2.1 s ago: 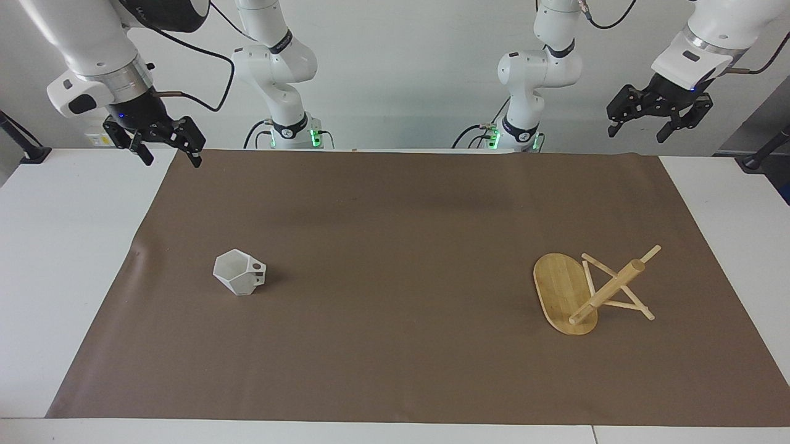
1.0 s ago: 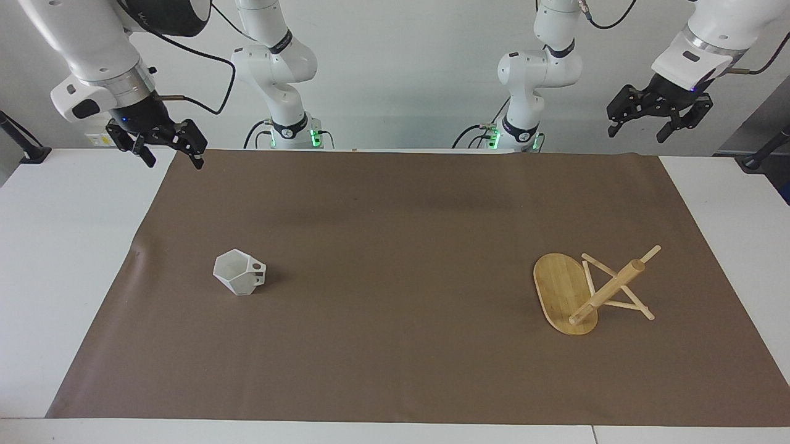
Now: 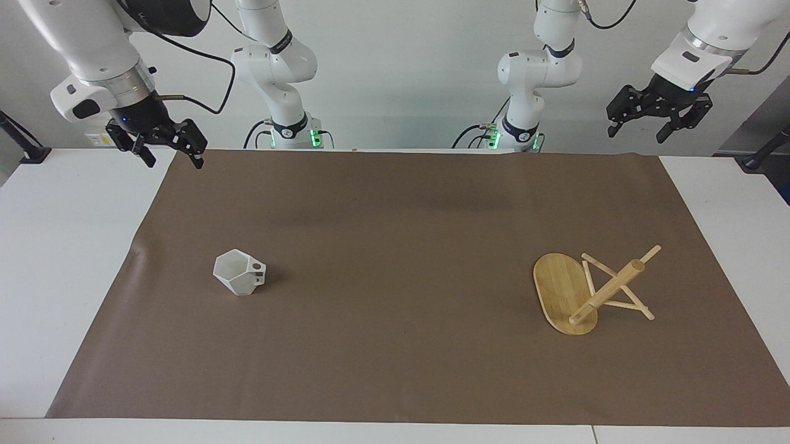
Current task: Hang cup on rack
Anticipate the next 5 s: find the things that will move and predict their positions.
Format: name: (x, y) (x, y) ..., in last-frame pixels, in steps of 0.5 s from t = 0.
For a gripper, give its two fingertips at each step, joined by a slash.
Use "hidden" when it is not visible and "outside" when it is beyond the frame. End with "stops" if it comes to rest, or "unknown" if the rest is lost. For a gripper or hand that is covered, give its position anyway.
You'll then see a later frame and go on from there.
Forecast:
robot's right gripper: (154, 164)/(199, 165) (154, 165)/(199, 164) (153, 165)/(199, 164) (153, 165)/(199, 164) (153, 165)/(198, 164) (149, 164)/(194, 164) (151, 164)/(196, 164) (151, 165)/(196, 164) (152, 165)/(197, 165) (159, 195)/(203, 195) (176, 234)/(215, 235)

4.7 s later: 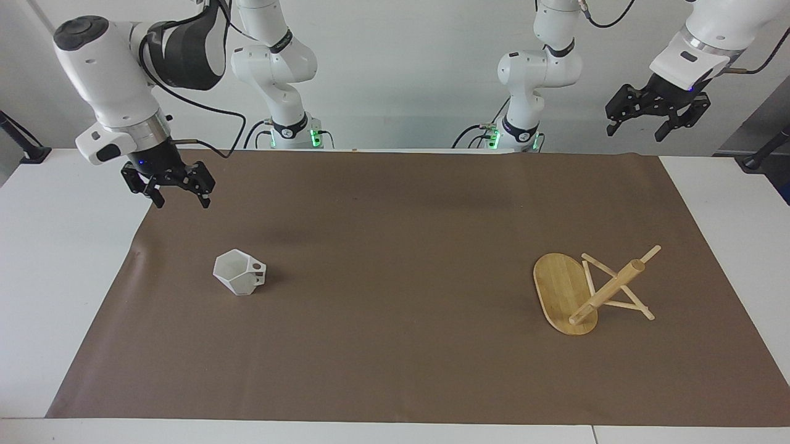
white hexagonal cup: (239, 271) (239, 271) (239, 271) (239, 271) (239, 271) (239, 272) (239, 273) (245, 273) (300, 253) (357, 232) (421, 198)
robot's left gripper: (612, 132)/(657, 137) (609, 133)/(654, 138) (609, 133)/(654, 138) (608, 135)/(653, 139) (607, 136)/(651, 141) (607, 136)/(651, 141) (608, 136)/(652, 141) (609, 136)/(653, 141) (614, 137)/(658, 141) (611, 138)/(652, 140) (598, 142)/(629, 141)
robot's right gripper: (164, 206)/(206, 206) (178, 246)/(217, 246) (185, 261)/(223, 262) (191, 268)/(228, 269) (195, 268)/(229, 270) (207, 271)/(222, 272) (218, 272)/(221, 273) (224, 273)/(225, 273) (247, 255)/(249, 255) (329, 234)/(330, 233) (396, 203)/(398, 202)

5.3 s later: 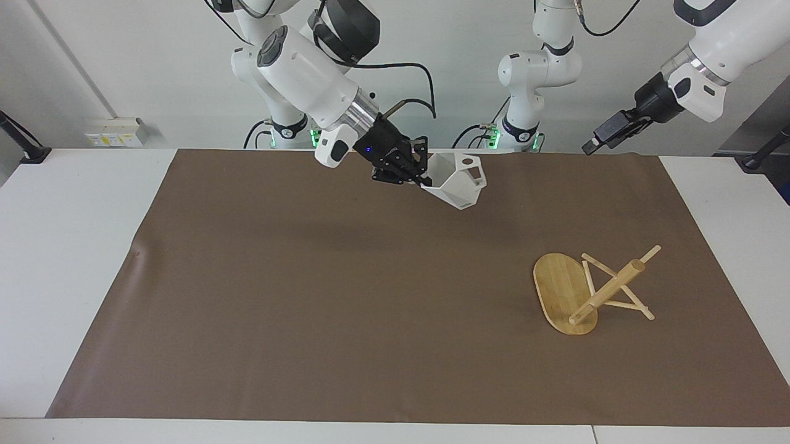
white hexagonal cup: (454, 179) (505, 154) (515, 152) (518, 151) stops
robot's left gripper: (588, 150)/(610, 145) (576, 169)/(578, 148) (602, 194)/(583, 161) (579, 205)/(563, 167) (554, 199)/(541, 161) (548, 198)/(536, 160) (542, 195)/(531, 157) (536, 182)/(528, 144) (534, 182)/(527, 145) (535, 181)/(528, 146) (534, 179)/(527, 152)
robot's right gripper: (426, 187)/(428, 186) (478, 161)/(480, 160) (489, 159)/(490, 158) (490, 158)/(492, 157) (490, 160)/(491, 159) (489, 161)/(490, 160) (487, 161)/(489, 160) (494, 162)/(496, 161) stops

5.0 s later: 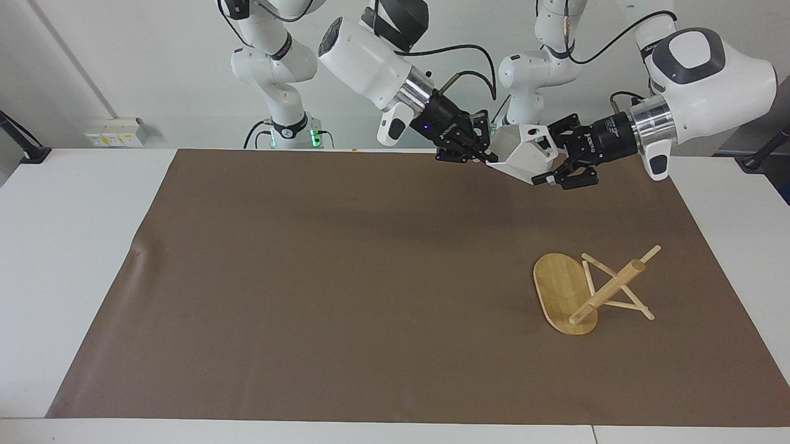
white hexagonal cup: (522, 154) (523, 153) (525, 152) (528, 162) (532, 189) (535, 214) (544, 235) (552, 250) (561, 258) (565, 264) (574, 268)
robot's left gripper: (534, 179)/(527, 152) (535, 178)/(528, 151) (537, 178)/(530, 151) (544, 187)/(533, 159) (550, 206)/(535, 178) (554, 221)/(535, 196) (561, 235)/(539, 213) (562, 246)/(539, 229) (569, 251)/(545, 236) (571, 255)/(548, 242) (578, 258)/(556, 247)
robot's right gripper: (494, 163)/(496, 162) (495, 163)/(497, 161) (486, 167)/(504, 156) (473, 170)/(508, 146) (459, 182)/(494, 159) (374, 222)/(411, 208) (285, 236)/(326, 227) (233, 234)/(276, 231) (195, 232)/(237, 234) (187, 226)/(229, 228) (179, 202)/(222, 206)

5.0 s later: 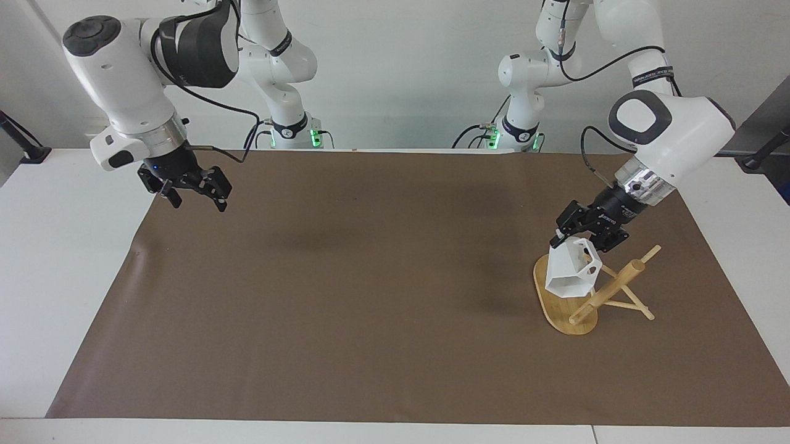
white hexagonal cup: (573, 268) (583, 270) (587, 271) (585, 272) (584, 273) (583, 273) (585, 273) (591, 273) (590, 282) stops
robot's left gripper: (577, 258)/(555, 247) (587, 260)/(565, 249) (590, 261)/(568, 251) (587, 262)/(565, 253) (587, 262)/(565, 253) (587, 262)/(564, 252) (588, 262)/(566, 252) (592, 262)/(571, 253) (593, 262)/(570, 252) (597, 260)/(568, 247) (595, 245)/(563, 227)
robot's right gripper: (180, 205)/(222, 208) (176, 176)/(218, 180) (176, 166)/(218, 170) (161, 163)/(204, 166) stops

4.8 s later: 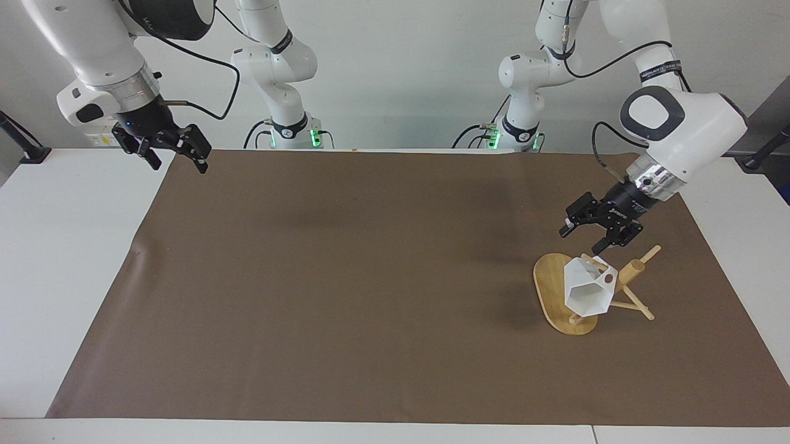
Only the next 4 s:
robot's left gripper: (594, 252)/(564, 236) (596, 238)/(563, 216) (612, 231)/(577, 205) (622, 228)/(594, 199) (615, 216)/(607, 190) (614, 205)/(628, 187) (618, 191)/(651, 184) (622, 160)/(664, 160) (616, 150)/(662, 156)

